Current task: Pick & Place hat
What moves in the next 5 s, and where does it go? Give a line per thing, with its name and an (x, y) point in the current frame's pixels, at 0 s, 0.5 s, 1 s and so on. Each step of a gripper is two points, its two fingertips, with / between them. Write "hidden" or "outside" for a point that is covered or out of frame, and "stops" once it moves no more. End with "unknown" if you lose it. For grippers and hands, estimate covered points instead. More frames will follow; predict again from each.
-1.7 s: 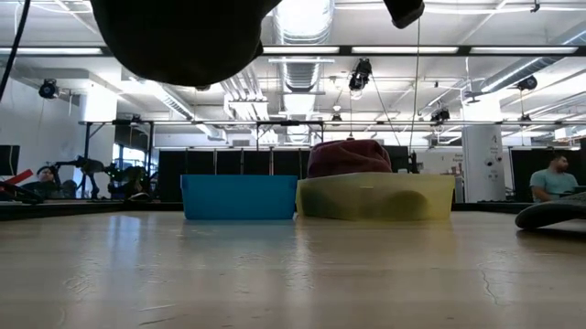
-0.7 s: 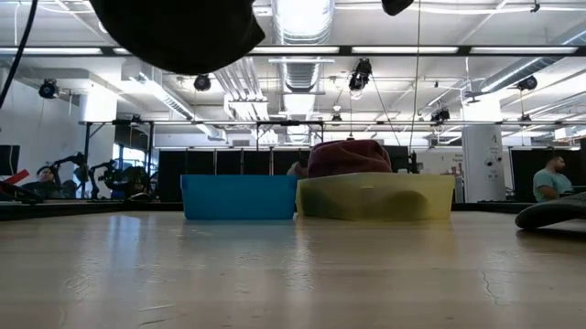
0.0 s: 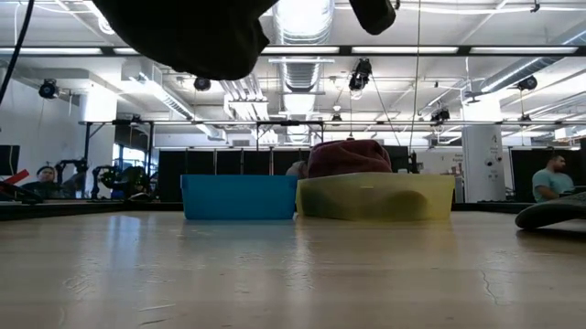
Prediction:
dark grey baseball cap: (181, 20) (184, 25) (200, 27) (211, 43) (216, 69) (145, 143) (207, 196) (213, 196) (225, 194) stops
robot's left gripper: (239, 30)/(234, 21) (231, 38)/(227, 37) (209, 16)/(205, 15) (166, 6)/(165, 3) (163, 33)/(158, 36) (152, 40)/(147, 33) (103, 84)/(106, 51) (95, 190)/(118, 166) (112, 207)/(132, 183) (148, 210)/(165, 184) (156, 214)/(172, 190)
robot's right gripper: outside (275, 4)/(275, 4) (279, 9)/(279, 8) (286, 22)/(286, 22) (278, 34)/(278, 34) (266, 80)/(266, 80) (293, 178)/(293, 178) (297, 189)/(298, 192) (296, 194)/(303, 209) (295, 198)/(301, 211) (294, 200)/(300, 213)

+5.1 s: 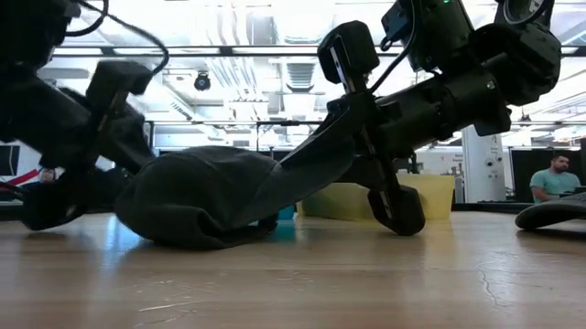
dark grey baseball cap: (223, 193) (224, 158) (224, 123) (224, 88) (201, 42) (183, 26) (166, 14) (155, 19) (164, 51) (172, 82) (163, 103)
blue plastic bin: (239, 197) (239, 197) (239, 197) (239, 197) (239, 197) (239, 197) (238, 197) (238, 194) (220, 183) (202, 171) (201, 172)
robot's left gripper: (161, 205)/(173, 185) (182, 120)/(182, 117) (180, 47)/(180, 45) (206, 11)/(206, 9) outside outside outside outside outside outside (137, 9)/(136, 6)
robot's right gripper: (293, 200)/(300, 213) (295, 188)/(303, 205) (368, 193)/(385, 218) (389, 167)/(402, 193) (301, 105)/(304, 110) (259, 163)/(264, 160) (246, 192)/(248, 189) (273, 188)/(273, 188) (301, 166)/(301, 166) (302, 158)/(302, 158) (304, 158)/(303, 158)

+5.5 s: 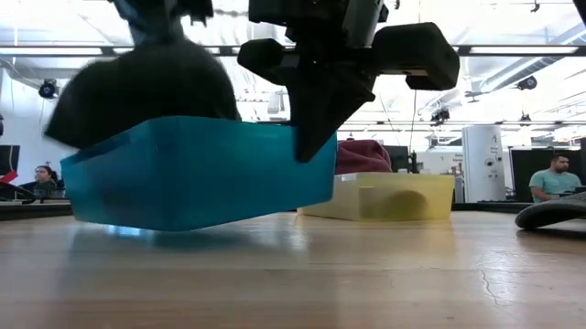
dark grey baseball cap: (151, 117) (153, 133) (153, 140) (152, 143) (143, 145) (127, 146) (122, 146) (121, 145) (112, 143) (115, 143) (125, 145)
blue plastic bin: (199, 173) (179, 190) (174, 194) (174, 194) (164, 194) (154, 195) (152, 195) (149, 194) (138, 194) (141, 194) (153, 194)
robot's left gripper: (171, 40)/(170, 37) (195, 68)/(194, 65) (167, 100)/(166, 97) (171, 81)/(171, 62) (127, 69)/(124, 49) (101, 130)/(98, 115) (98, 94)/(96, 70) (79, 77)/(76, 50) (80, 53)/(78, 23) (0, 31)/outside outside
robot's right gripper: (302, 158)/(302, 158) (311, 160)/(288, 153) (315, 160)/(290, 153) (327, 161)/(300, 153) (328, 168)/(304, 160) (258, 131)/(249, 124) (220, 120)/(219, 117) (200, 156)/(197, 150) (201, 179)/(195, 171) (263, 151)/(261, 154) (271, 155)/(277, 164)

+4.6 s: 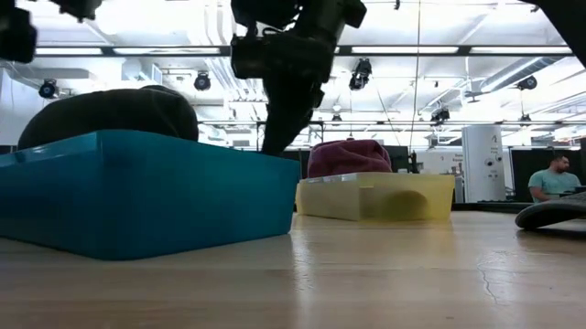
dark grey baseball cap: (115, 143) (128, 145) (211, 155) (234, 157) (235, 157) (235, 157) (236, 159) stops
blue plastic bin: (141, 194) (156, 194) (216, 196) (232, 196) stops
olive green baseball cap: (560, 212) (560, 212) (560, 212) (560, 212) (560, 212) (557, 211) (540, 207) (533, 211) (527, 214) (521, 179) (518, 118)
robot's left gripper: outside outside (121, 174)/(129, 165) (171, 69)/(175, 45) outside (282, 62)/outside (261, 173)/(270, 163) (307, 85)/(328, 51) (371, 164)/(402, 129) (399, 218)/(432, 183) (458, 156)/(485, 112)
robot's right gripper: (267, 153)/(268, 159) (279, 157)/(284, 166) (293, 137)/(297, 142) (450, 106)/(454, 116) outside outside outside outside outside outside (542, 173)/(540, 191)

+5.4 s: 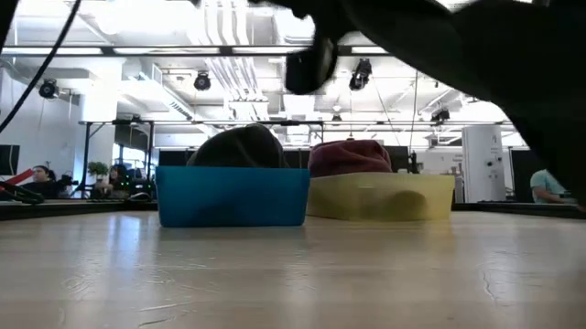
olive green baseball cap: (515, 69) (418, 32) (381, 53) (371, 55) (362, 58) (353, 60) (341, 78) (333, 95) (340, 114) (353, 131) (355, 134)
robot's left gripper: (439, 16)/(440, 13) outside outside (253, 1)/(252, 2) outside outside (191, 9)/(189, 11) (192, 18)/(190, 21) (196, 58)/(194, 60) (215, 122)/(213, 124) (211, 146)/(209, 148)
robot's right gripper: (561, 25)/(541, 60) outside outside/(516, 8) outside/(388, 14) (328, 103)/(328, 103) (336, 38)/(336, 38) (461, 49)/(461, 49) (480, 184)/(481, 185) (364, 153)/(364, 153) (291, 194)/(291, 194) (346, 150)/(346, 150)

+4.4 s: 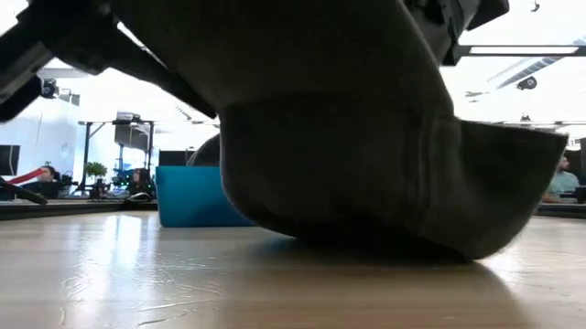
olive green baseball cap: (353, 131) (355, 133) (357, 136) (358, 133) (355, 122) (357, 110) (377, 91) hidden hidden hidden hidden
robot's left gripper: (219, 108)/(217, 110) (208, 149)/(206, 151) (232, 115)/(230, 117) (248, 124)/(246, 126) (252, 120)/(250, 122) (271, 112)/(270, 114) (318, 77)/(318, 78) outside/(338, 0) outside outside outside
robot's right gripper: (303, 189)/(304, 189) (317, 150)/(317, 150) (359, 193)/(359, 193) (315, 192)/(315, 192) (364, 72)/(364, 72) (477, 51)/(477, 56) (574, 134)/(580, 144) (564, 115)/(570, 126) outside outside outside

